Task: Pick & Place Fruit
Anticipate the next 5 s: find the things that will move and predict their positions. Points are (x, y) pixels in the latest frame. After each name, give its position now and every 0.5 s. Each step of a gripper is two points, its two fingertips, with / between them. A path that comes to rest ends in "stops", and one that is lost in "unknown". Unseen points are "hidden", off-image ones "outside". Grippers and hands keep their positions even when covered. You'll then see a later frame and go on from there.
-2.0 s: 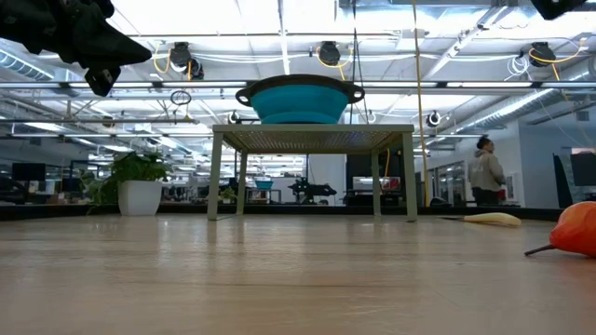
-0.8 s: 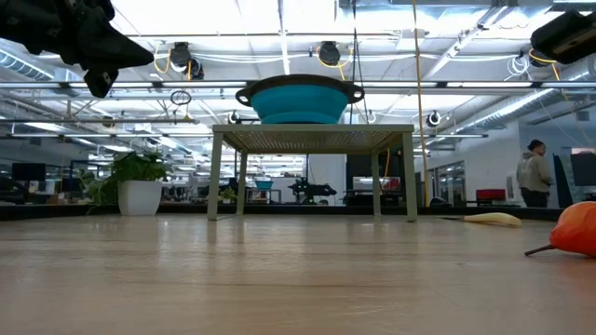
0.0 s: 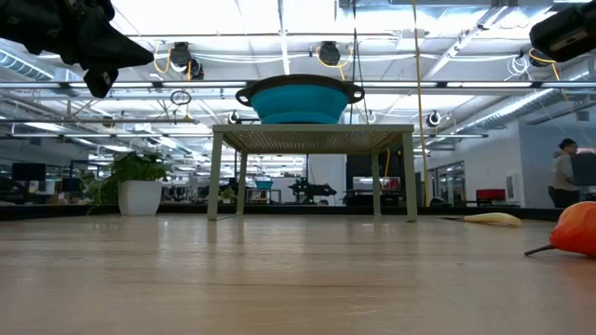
robot's left gripper: (153, 58)/(153, 58) (154, 59)/(153, 57) (154, 59)/(153, 57) (154, 59)/(153, 57) (154, 59)/(153, 57) (154, 59)/(153, 57) (154, 59)/(153, 57) (153, 60)/(153, 58) (152, 64)/(151, 62) (142, 48)/(141, 46) (142, 47)/(140, 45)

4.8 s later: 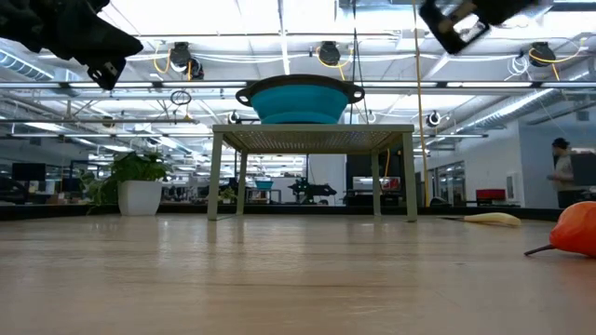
small red fruit: hidden hidden hidden hidden hidden hidden hidden hidden (330, 41) (328, 50) (320, 61)
robot's left gripper: (142, 47)/(140, 45) (142, 48)/(140, 45) (142, 48)/(140, 45) (142, 47)/(140, 45) (142, 47)/(140, 45) (142, 48)/(141, 46) (143, 51)/(141, 49) (147, 55)/(146, 53) (149, 57)/(148, 55) (152, 60)/(151, 58) (153, 60)/(152, 59)
robot's right gripper: outside outside outside outside outside outside outside (313, 16)/(314, 25) (321, 35)/(323, 40) (322, 49)/(325, 53) (308, 65)/(311, 69)

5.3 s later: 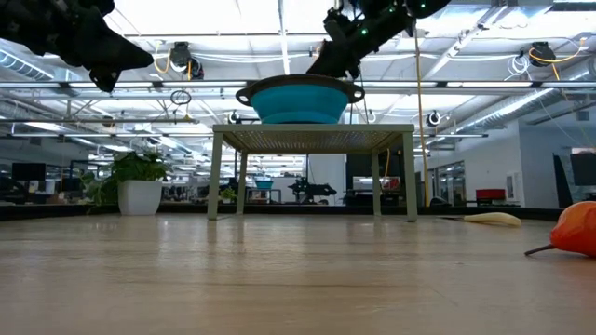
robot's right gripper: (306, 75)/(309, 79) (306, 87)/(309, 91) (309, 91)/(313, 96) (311, 95)/(316, 100) (312, 95)/(317, 100) (310, 93)/(317, 101) (310, 76)/(317, 85) (317, 33)/(319, 44) outside outside outside

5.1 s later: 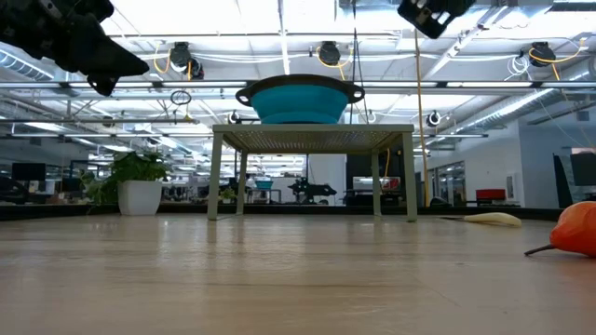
robot's right gripper: outside/(433, 4) (476, 4)/(451, 32) (466, 9)/(446, 37) outside/(439, 46) outside/(409, 15) outside/(464, 33) (594, 5)/(515, 73) (583, 99)/(515, 136) (594, 175)/(526, 187) outside/(525, 187) outside/(552, 209)

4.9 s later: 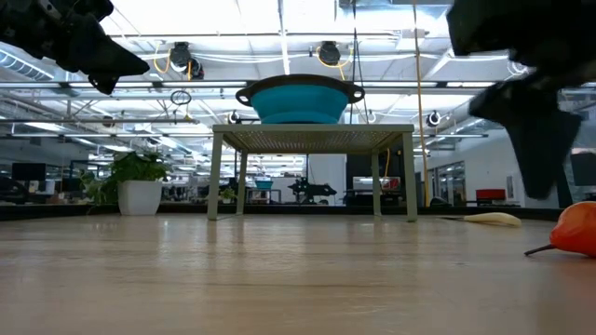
orange pear-shaped fruit: (579, 230) (579, 230) (576, 229) (566, 222) (510, 168) hidden hidden hidden hidden hidden hidden
robot's left gripper: (149, 69)/(148, 67) (149, 69)/(148, 67) (149, 69)/(148, 67) (149, 69)/(148, 67) (149, 68)/(148, 67) (150, 67)/(148, 66) (149, 67)/(148, 65) (156, 42)/(155, 40) (158, 31)/(158, 28) (179, 14)/(178, 10) (222, 18)/outside
robot's right gripper: outside/(534, 194) outside/(557, 239) outside/(558, 250) outside/(555, 249) (523, 187)/(504, 197) outside/(384, 15) outside outside outside outside outside

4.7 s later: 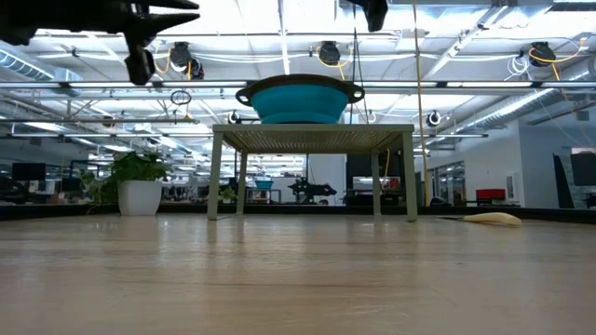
robot's left gripper: (198, 11)/(197, 5) (238, 20)/outside outside (310, 7)/outside (315, 14)/outside (316, 14)/outside (317, 9)/outside (317, 14)/outside (318, 13)/outside (317, 13)/outside (315, 19)/outside
robot's right gripper: outside outside outside outside/(304, 3) outside/(304, 5) outside/(304, 5) outside/(305, 10) (308, 6)/(310, 27) (309, 8)/(311, 30) outside/(309, 22) outside/(306, 12)

